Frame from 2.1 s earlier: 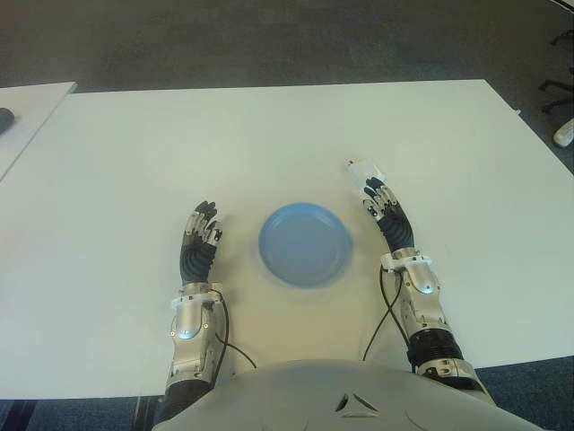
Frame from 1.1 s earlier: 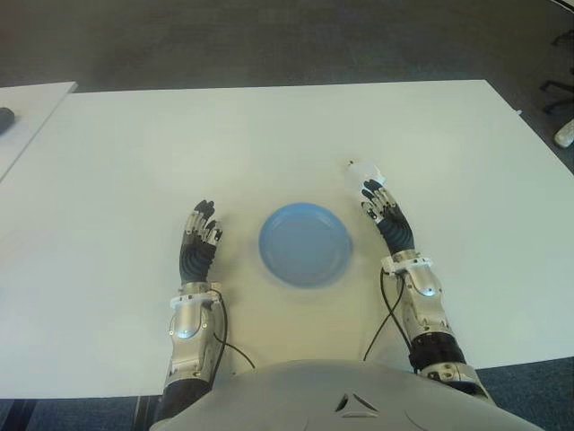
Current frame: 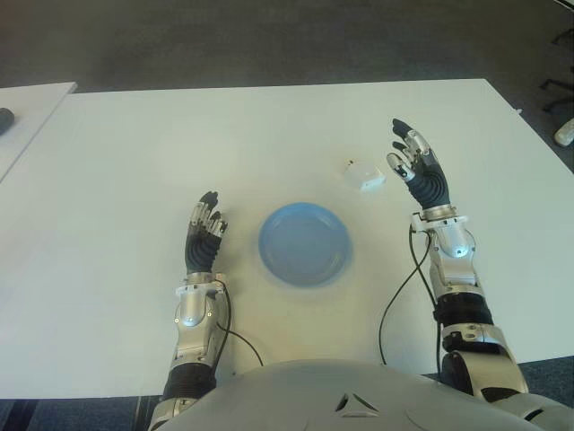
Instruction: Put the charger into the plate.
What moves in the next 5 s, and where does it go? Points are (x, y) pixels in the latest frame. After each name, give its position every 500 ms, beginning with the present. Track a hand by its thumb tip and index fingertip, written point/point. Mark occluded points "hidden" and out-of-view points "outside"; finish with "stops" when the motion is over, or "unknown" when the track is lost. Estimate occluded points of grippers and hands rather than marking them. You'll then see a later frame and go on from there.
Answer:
left robot hand: (222, 215)/(210, 192) (225, 215)/(212, 191) (226, 215)/(212, 192) (228, 217)/(215, 194) (229, 223)/(216, 198) (227, 226)/(215, 201) (226, 227)/(213, 203) stops
right robot hand: (389, 155)/(394, 120) (355, 163)/(367, 102) (333, 163)/(333, 109) (332, 167)/(332, 122) (337, 168)/(342, 128) (346, 164)/(354, 126) (353, 162)/(363, 125) (355, 166)/(365, 130) (357, 169)/(367, 135) (357, 174)/(367, 141) (354, 180)/(362, 148)

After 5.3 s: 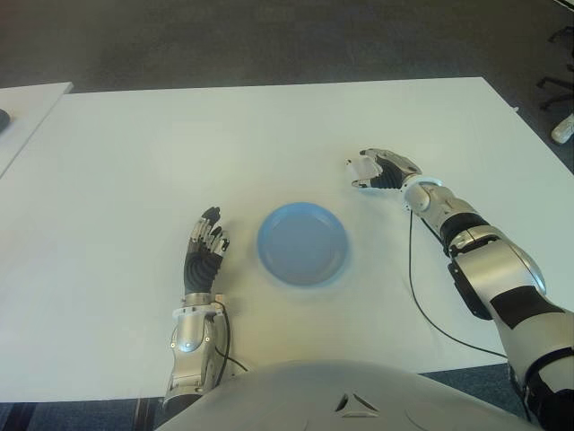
white charger: (365, 175) (364, 176) (363, 177) (364, 179) (367, 180) (371, 181) (371, 182) stops
left robot hand: (225, 232)/(213, 207) (228, 235)/(216, 210) (229, 238)/(218, 214) (224, 241)/(217, 217) (224, 240)/(218, 216) (221, 239)/(216, 214) (220, 240)/(214, 214) (219, 244)/(213, 216) (218, 246)/(212, 217) (219, 250)/(212, 220) (219, 254)/(212, 222)
right robot hand: (352, 184)/(360, 153) (349, 188)/(356, 157) (348, 190)/(354, 160) (349, 191)/(354, 163) (352, 191)/(357, 164) stops

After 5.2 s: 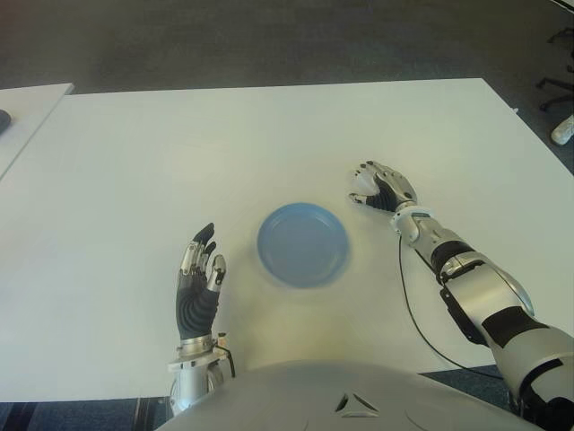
white charger: (369, 187) (374, 193) (379, 199) (382, 203) (383, 204) (383, 204) (382, 204) (382, 205) (383, 206) (386, 207) (391, 208)
left robot hand: (220, 256)/(212, 224) (217, 259)/(208, 225) (215, 261)/(205, 226) (213, 264)/(202, 228) (212, 266)/(201, 230) (210, 267)/(200, 231) (209, 265)/(199, 229) (211, 261)/(201, 225) (216, 254)/(206, 220) (222, 247)/(212, 214) (222, 245)/(213, 212)
right robot hand: (349, 196)/(361, 166) (350, 198)/(364, 171) (350, 200)/(368, 176) (351, 201)/(370, 180) (351, 199)/(370, 180) (351, 198)/(370, 180) (349, 199)/(368, 179) (345, 200)/(363, 170) (344, 200)/(359, 164) (346, 199)/(357, 168) (351, 199)/(360, 169)

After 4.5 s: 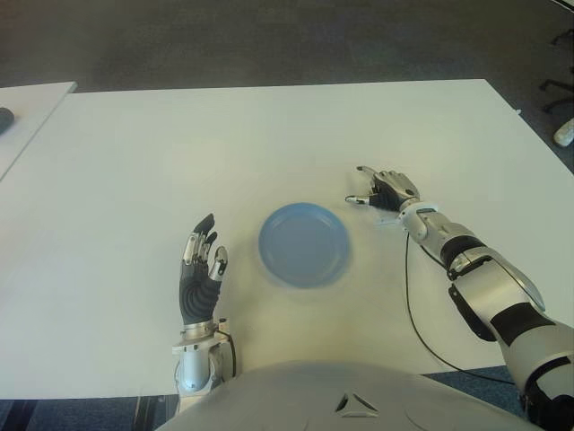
white charger: (386, 207) (390, 208) (394, 208) stops
left robot hand: (222, 247)/(212, 215) (222, 245)/(213, 213) (222, 244)/(214, 212) (222, 243)/(214, 212) (222, 244)/(215, 212) (223, 244)/(215, 211) (224, 243)/(216, 211) (226, 242)/(217, 212) (227, 240)/(216, 211) stops
right robot hand: (345, 199)/(357, 168) (350, 199)/(360, 169) (353, 199)/(361, 171) (355, 199)/(362, 171) (356, 200)/(363, 172) (355, 197)/(361, 169) (355, 188)/(360, 159) (358, 179)/(361, 149) (365, 179)/(367, 147) (372, 179)/(374, 147) (376, 183)/(378, 150)

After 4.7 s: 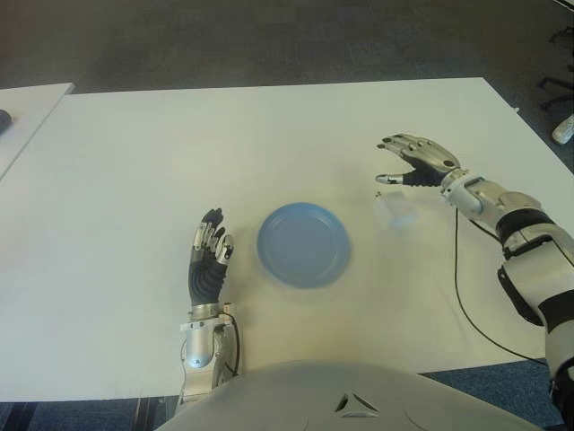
left robot hand: (229, 236)/(213, 210) (228, 236)/(213, 210) (227, 235)/(212, 209) (227, 235)/(212, 209) (226, 236)/(211, 209) (226, 238)/(209, 210) (226, 240)/(209, 212) (227, 241)/(210, 213) (227, 243)/(210, 215) (224, 244)/(208, 215) (220, 246)/(205, 217)
right robot hand: (376, 179)/(377, 146) (377, 186)/(378, 154) (377, 193)/(380, 161) (374, 205)/(375, 172) (371, 212)/(371, 180) (367, 217)/(367, 186) (366, 221)/(365, 189) (366, 223)/(366, 191) (367, 225)/(367, 191) (369, 225)/(374, 195) (369, 227)/(385, 203)

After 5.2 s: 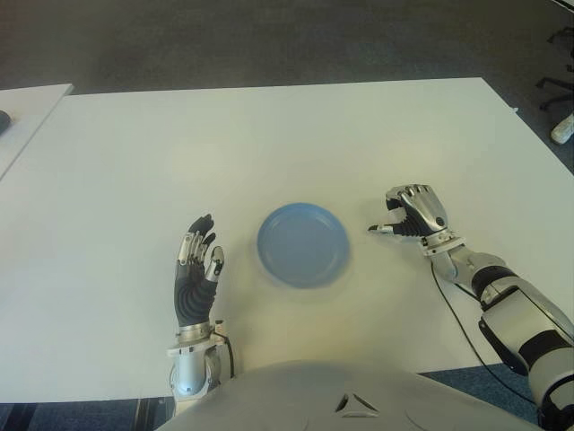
white charger: (404, 219) (403, 218) (401, 218) (401, 217) (400, 216) (400, 210) (397, 185) (394, 175) (375, 182) (353, 191) (331, 200)
right robot hand: (368, 229)/(390, 207) (365, 222)/(391, 205) (362, 222)/(389, 205) (361, 221)/(388, 205) (361, 219)/(388, 203) (361, 214)/(387, 197) (356, 192)/(384, 174) (353, 183)/(380, 165) (337, 192)/(361, 172) (317, 204)/(339, 182) (297, 217)/(317, 192)

